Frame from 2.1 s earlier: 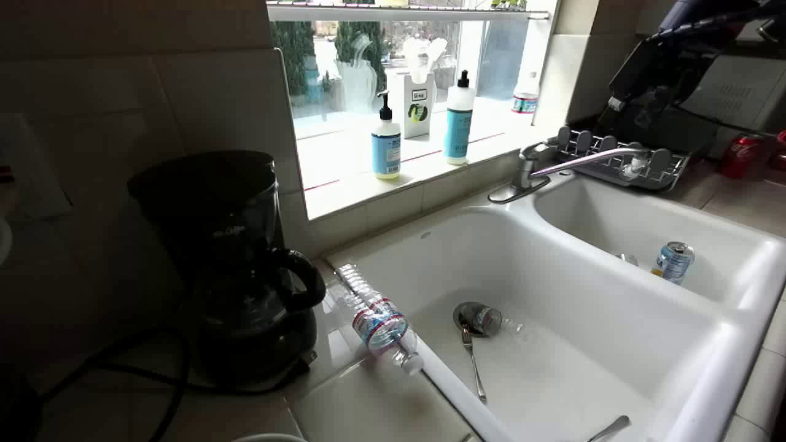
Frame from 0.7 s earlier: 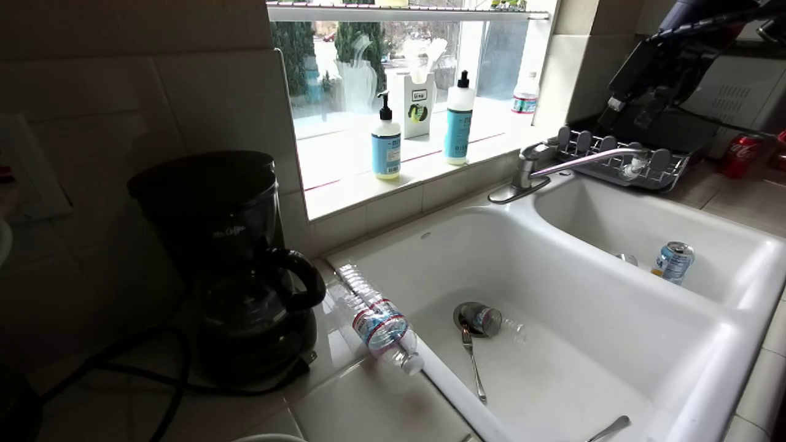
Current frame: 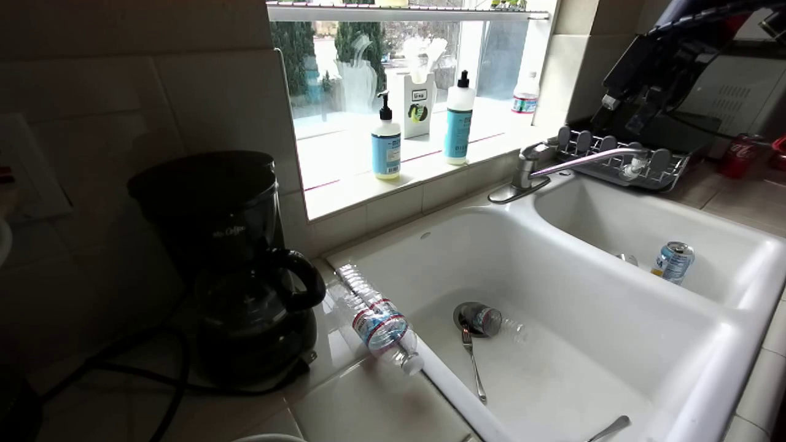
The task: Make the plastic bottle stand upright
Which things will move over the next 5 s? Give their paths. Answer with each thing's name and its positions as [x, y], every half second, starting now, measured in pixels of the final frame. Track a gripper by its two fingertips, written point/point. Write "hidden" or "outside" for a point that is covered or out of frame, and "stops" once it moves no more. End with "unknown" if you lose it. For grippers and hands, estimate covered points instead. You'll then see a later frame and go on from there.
black two-finger gripper: [597, 129]/[628, 146] [573, 160]/[609, 178] [549, 199]/[590, 217] [533, 216]/[577, 234] [487, 300]/[535, 311] [476, 360]/[523, 356] [457, 362]/[504, 356] [431, 374]/[475, 366] [411, 379]/[448, 370] [400, 383]/[432, 374] [393, 383]/[421, 374]

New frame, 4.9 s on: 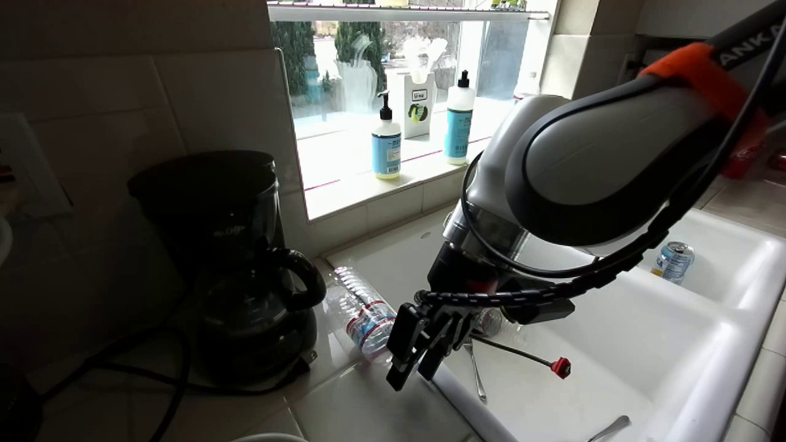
clear plastic water bottle: [367, 319] [361, 320] [354, 312] [387, 262] [513, 223] [556, 214] [550, 193] [512, 238] [508, 268] [513, 272] [474, 292]
black two-finger gripper: [394, 384]/[425, 374] [391, 381]/[411, 374] [383, 372]/[403, 369] [438, 303]/[459, 313] [634, 226]/[633, 225] [699, 203]/[692, 195] [661, 132]/[682, 156] [552, 157]/[595, 185] [532, 188]/[579, 215] [529, 176]/[582, 192] [468, 202]/[510, 218]

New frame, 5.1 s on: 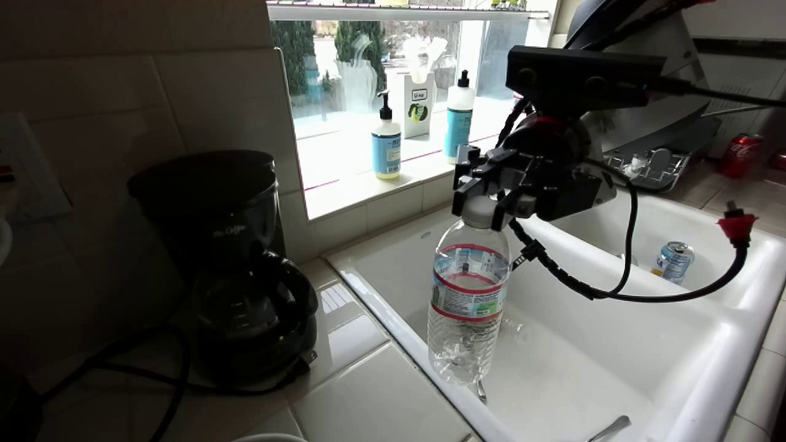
clear plastic water bottle: [468, 295] [442, 313] [416, 332] [399, 346] [387, 357] [384, 367] [387, 374] [386, 379] [402, 371] [402, 380] [405, 386]
black two-finger gripper: [459, 206]/[500, 222] [436, 230]/[474, 249] [412, 253]/[448, 275] [391, 266]/[425, 287] [370, 271]/[406, 289] [361, 282]/[397, 299] [362, 295]/[397, 312] [359, 302]/[394, 320] [344, 286]/[425, 327] [340, 273]/[435, 319] [344, 249]/[445, 301]

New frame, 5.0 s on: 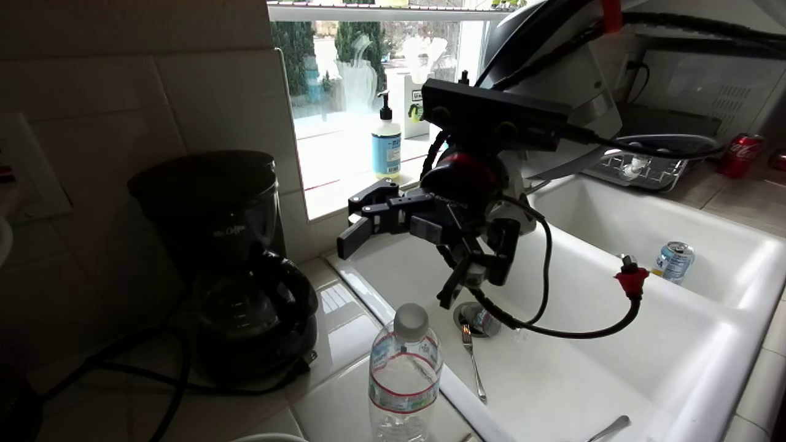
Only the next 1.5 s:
black two-finger gripper: [344, 249]/[445, 301] [462, 187]/[517, 227] [573, 129]/[594, 158] [646, 102]/[704, 115]

